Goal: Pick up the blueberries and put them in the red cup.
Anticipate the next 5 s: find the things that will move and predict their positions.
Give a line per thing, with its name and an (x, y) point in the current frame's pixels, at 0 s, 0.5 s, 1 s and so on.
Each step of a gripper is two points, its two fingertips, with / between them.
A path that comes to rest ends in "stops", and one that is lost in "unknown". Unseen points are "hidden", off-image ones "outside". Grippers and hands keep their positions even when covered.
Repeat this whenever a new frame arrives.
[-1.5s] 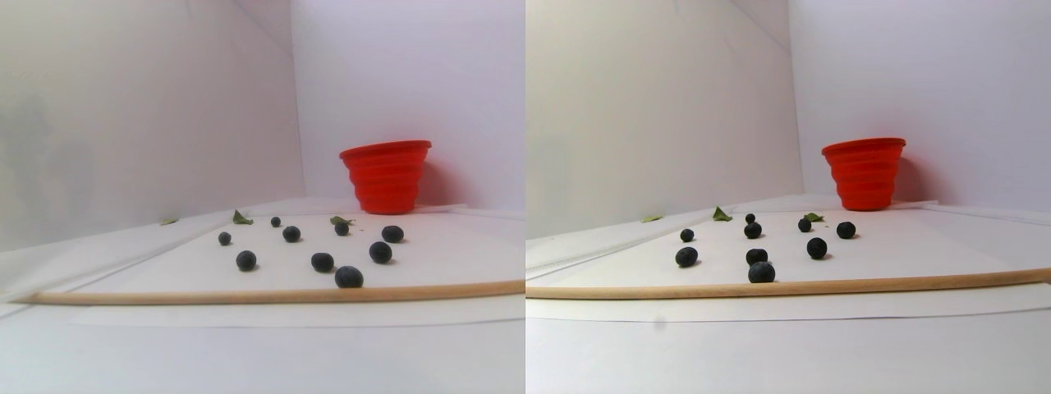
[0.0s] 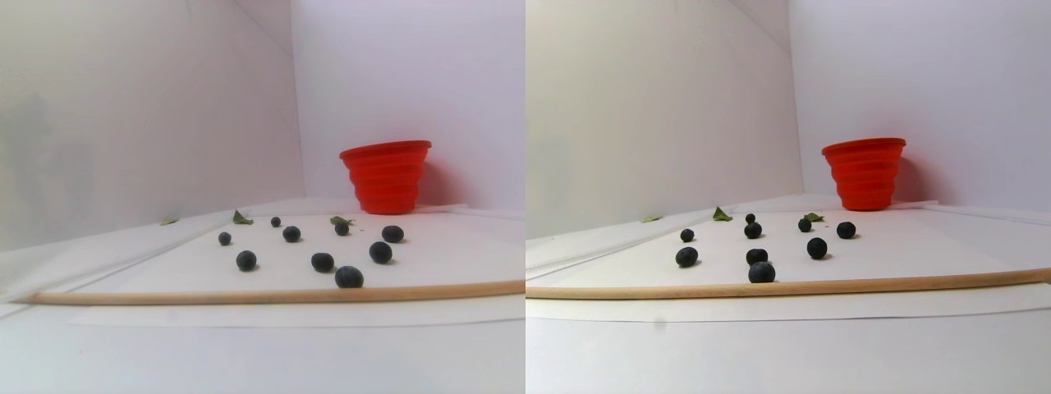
black gripper with pink fingertips: outside outside outside outside outside (282, 3)/(297, 5) (296, 37)/(344, 30) (305, 84)/(355, 77) (314, 123)/(364, 118) (320, 157)/(370, 153) (319, 195)/(368, 192)

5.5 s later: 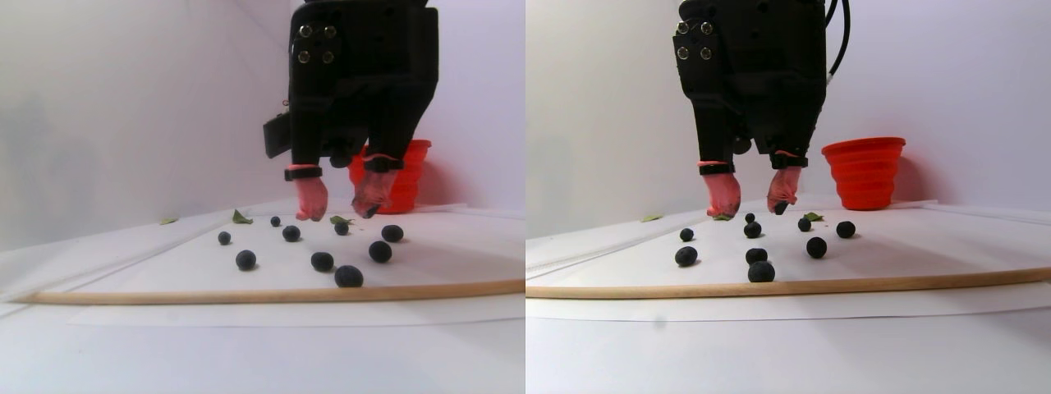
blueberry: (348, 277) (348, 277) (348, 277) (348, 277) (348, 277) (348, 277) (348, 277) (348, 277) (347, 276) (350, 269) (352, 228)
black gripper with pink fingertips: (315, 218)/(366, 215) (320, 225)/(371, 222) (317, 237)/(369, 234) (314, 250)/(366, 246) (317, 264)/(370, 261) (320, 276)/(371, 273) (315, 284)/(370, 279) (321, 284)/(368, 281) (326, 283)/(367, 279) (328, 276)/(370, 273) (334, 236)/(371, 231)

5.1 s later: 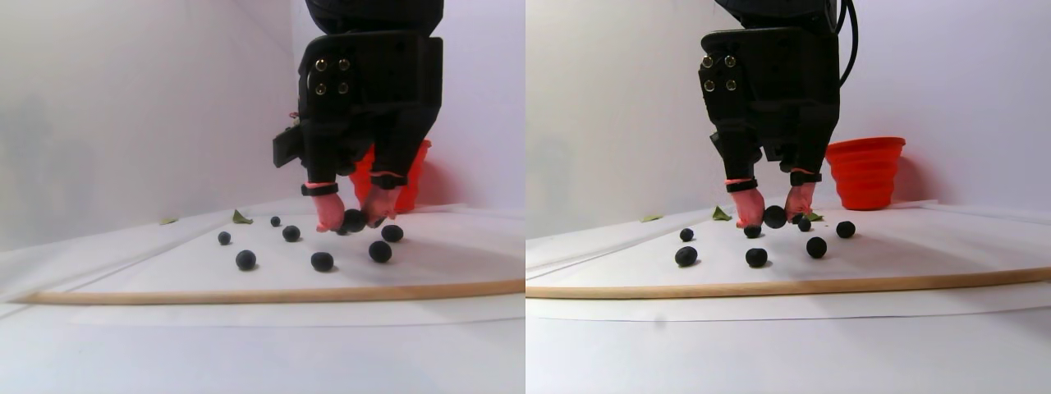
blueberry: (353, 220) (363, 184) (368, 156) (373, 126) (378, 121) (388, 121) (386, 121) hidden hidden hidden hidden
black gripper with pink fingertips: (335, 228)/(371, 223) (348, 190)/(376, 185) (355, 163)/(379, 158) (361, 131)/(384, 126) (366, 128)/(389, 123) (376, 128)/(399, 121) (375, 128)/(397, 121) (372, 128)/(396, 122) (367, 130)/(395, 123) (362, 131)/(391, 124) (349, 130)/(380, 123)

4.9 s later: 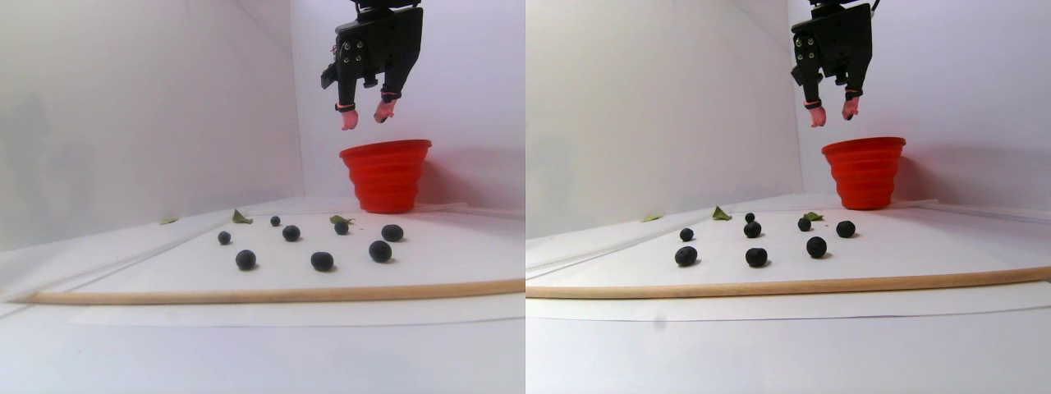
black gripper with pink fingertips: (350, 128)/(381, 121) (344, 135)/(378, 130) (338, 143)/(374, 138) (338, 156)/(378, 151) (345, 167)/(386, 163) (345, 189)/(389, 184) (350, 217)/(396, 212) (352, 230)/(398, 227) (354, 244)/(400, 242) (355, 254)/(402, 253) (361, 257)/(400, 254)

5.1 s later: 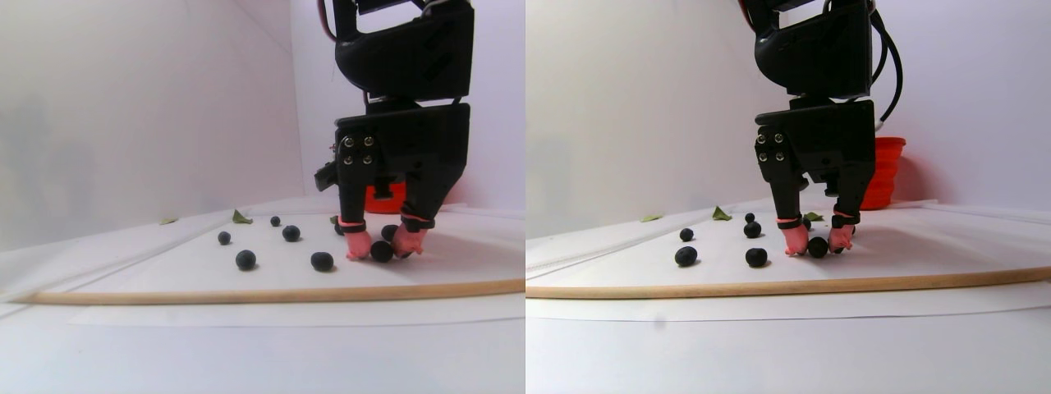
blueberry: (383, 251) (381, 251) (382, 224) (382, 198) (383, 171) (382, 147) (381, 131) (380, 127) (380, 124) (383, 126) hidden
black gripper with pink fingertips: (363, 258)/(399, 254) (363, 258)/(397, 254) (365, 230)/(397, 227) (366, 203)/(397, 199) (368, 176)/(397, 171) (369, 152)/(394, 147) (369, 136)/(392, 131) stops

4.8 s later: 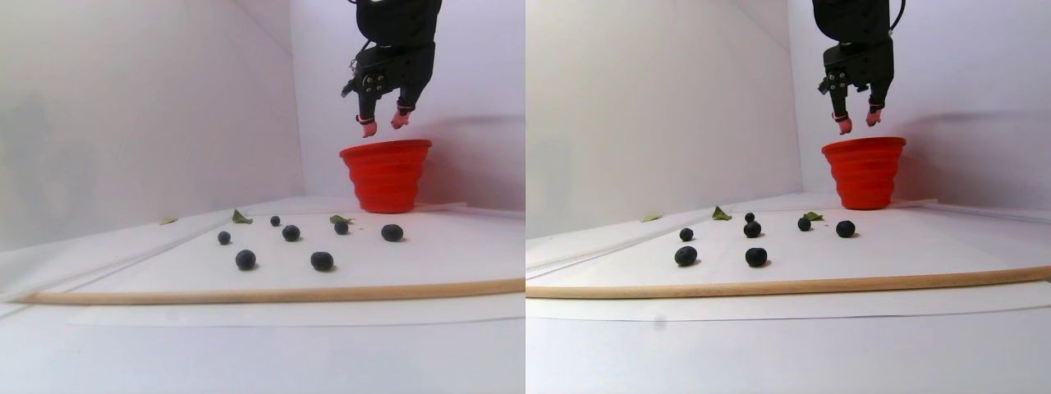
black gripper with pink fingertips: (370, 135)/(396, 128) (370, 135)/(397, 128) (368, 128)/(397, 122) (359, 132)/(391, 126) (355, 144)/(389, 138) (351, 156)/(388, 151) (358, 159)/(394, 154) (360, 184)/(399, 179) (365, 204)/(405, 201) (370, 223)/(411, 221) (373, 233)/(413, 231)

